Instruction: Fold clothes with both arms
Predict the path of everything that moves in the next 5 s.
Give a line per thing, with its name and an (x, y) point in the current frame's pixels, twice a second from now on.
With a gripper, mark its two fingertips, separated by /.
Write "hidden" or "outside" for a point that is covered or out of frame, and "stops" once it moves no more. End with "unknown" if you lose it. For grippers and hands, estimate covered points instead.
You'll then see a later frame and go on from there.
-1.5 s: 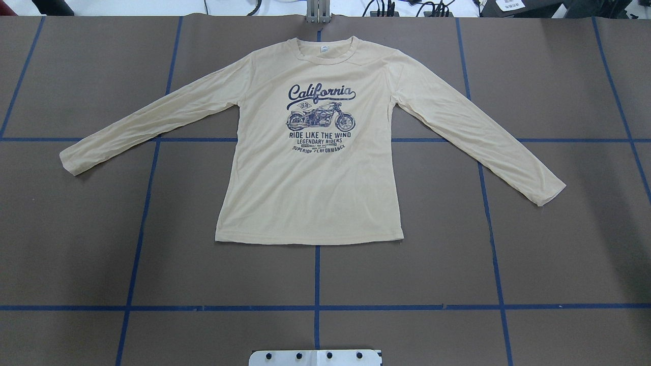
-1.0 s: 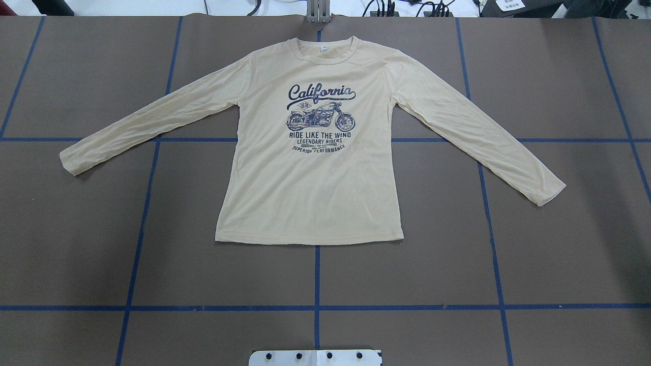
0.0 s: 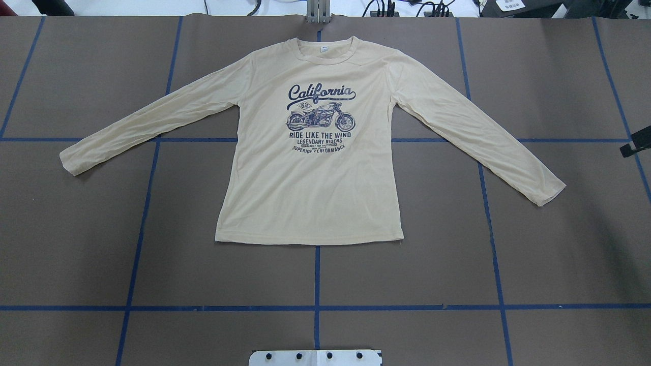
robot's right gripper: (625, 153)/outside (569, 166)/(602, 162) (541, 183)/(573, 177) (530, 184)/(562, 178) (533, 187)/(565, 182) (538, 192)/(570, 187) (536, 192)/(564, 188) (538, 191)/(550, 189) (534, 187)/(535, 187) (503, 147)/(504, 147) (471, 90)/(472, 90)

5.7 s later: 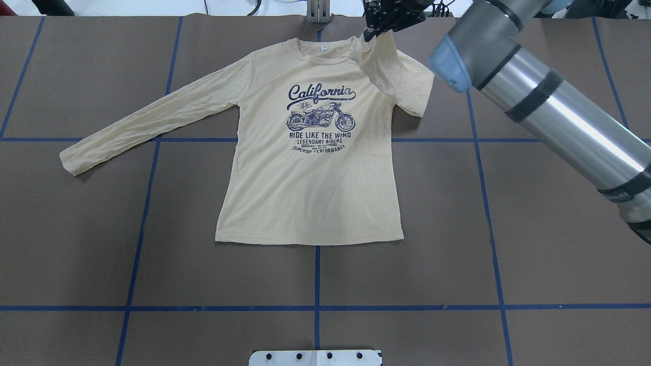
robot's left gripper: outside outside outside outside outside outside outside/(14, 88) (28, 130)/(65, 127) (35, 144)/(72, 140) (40, 147)/(73, 144) (51, 152)/(80, 150)
robot's right gripper: (368, 39)/(369, 39) (312, 43)/(313, 43) (296, 77)/(297, 77) (283, 88)/(284, 88) (257, 64)/(275, 65) (239, 50)/(278, 59) (271, 64)/(311, 72) (331, 101)/(372, 105) (347, 111)/(387, 114) stops

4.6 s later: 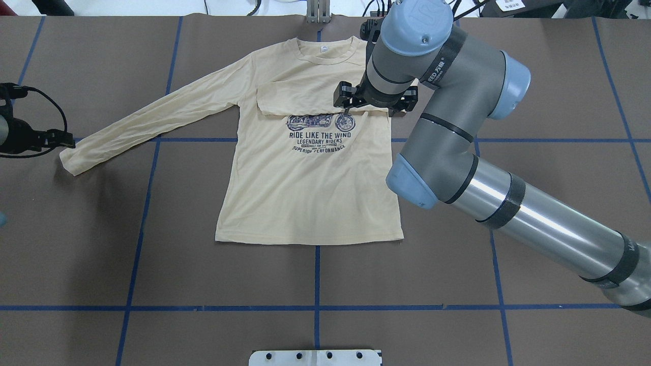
cream long-sleeve shirt: (299, 141) (299, 141) (299, 141) (299, 141) (300, 141) (304, 140) (308, 139) (311, 139) (314, 140) stops
robot's left gripper: (40, 147)/(73, 145) (53, 153)/(81, 151) (60, 152)/(82, 151) (73, 151)/(76, 151) (87, 150)/(88, 150) (130, 102)/(131, 102) (177, 40)/(178, 40) (270, 1)/(271, 0) (325, 37)/(326, 36) (347, 83)/(347, 83) (378, 115)/(382, 113)
robot's right gripper: (347, 110)/(388, 113) (346, 110)/(387, 113) (346, 110)/(387, 112) (346, 109)/(387, 112) (348, 107)/(389, 109) (375, 98)/(416, 99) (427, 104)/(469, 102) (441, 113)/(482, 111) stops

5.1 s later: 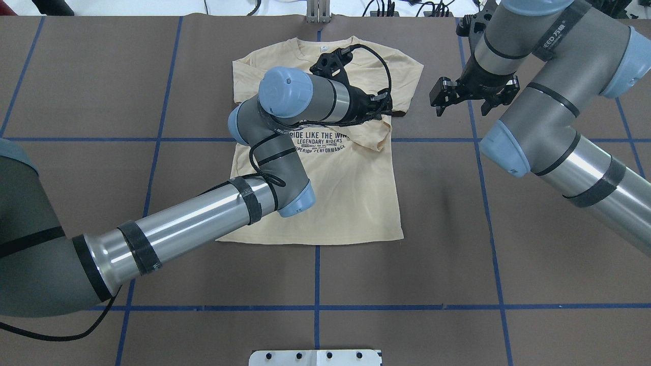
robot's left gripper: (381, 115)/(388, 111) (364, 107)/(395, 92) (325, 96)/(355, 79) (256, 104)/(286, 87) (211, 121)/(247, 107) (208, 126)/(245, 112) (207, 126)/(245, 113) (207, 127)/(245, 113) (208, 127)/(246, 114) (208, 129)/(246, 116) (203, 155)/(241, 144)
robot's right gripper: (439, 113)/(480, 112) (441, 110)/(482, 109) (437, 113)/(477, 115) (400, 150)/(437, 155) (387, 204)/(422, 208) (383, 226)/(416, 229) (378, 238)/(403, 240) (378, 240)/(399, 242) (385, 236)/(394, 237) (390, 233)/(391, 233) (387, 227)/(388, 227)

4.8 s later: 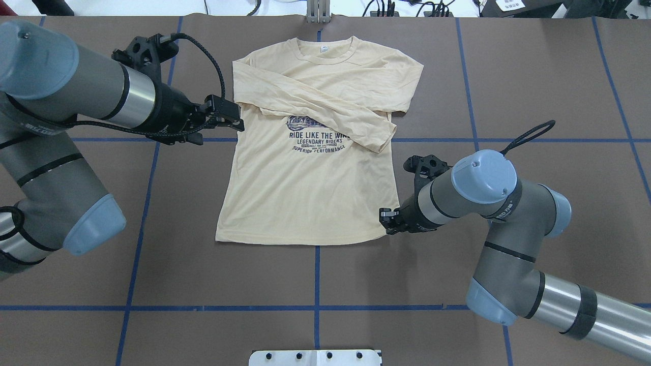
robot's left gripper: (204, 141)/(241, 129) (213, 203)/(250, 193) (224, 243)/(261, 234) (216, 237)/(249, 228) (204, 229)/(237, 221) (202, 231)/(234, 224) (206, 234)/(235, 227) (210, 236)/(235, 230) (220, 235)/(228, 234) (226, 233)/(226, 233) (221, 238)/(222, 238)
robot's right gripper: (389, 230)/(389, 230) (387, 220)/(388, 221) (386, 216)/(387, 217) (387, 214)/(388, 215) (387, 213)/(388, 213) (388, 213)/(388, 213) (388, 211)/(389, 211) (388, 210)/(389, 210) (388, 209)/(389, 209) (390, 207)/(391, 207) (398, 214)/(399, 215)

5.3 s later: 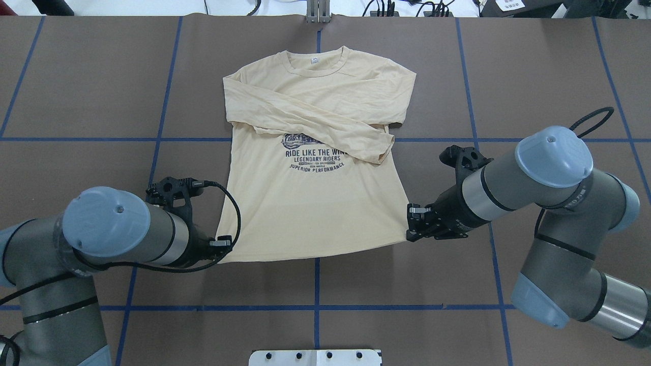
cream long-sleeve shirt: (313, 156) (315, 154) (317, 152) (318, 150) (318, 139) (317, 129) stops
robot's left gripper: (218, 253)/(218, 253) (223, 302)/(224, 302) (218, 270)/(219, 269) (215, 178)/(216, 178) (213, 98)/(214, 98) (216, 81)/(217, 81) (216, 88)/(217, 87) (230, 100)/(231, 99) (229, 105)/(230, 105) (229, 105)/(231, 105) (212, 100)/(244, 94)
robot's right gripper: (407, 234)/(408, 235) (416, 283)/(417, 283) (408, 234)/(409, 235) (407, 136)/(407, 136) (389, 75)/(390, 75) (382, 69)/(383, 70) (380, 90)/(381, 91) (384, 98)/(385, 98) (384, 101)/(385, 101) (384, 99)/(385, 100) (373, 89)/(394, 98)

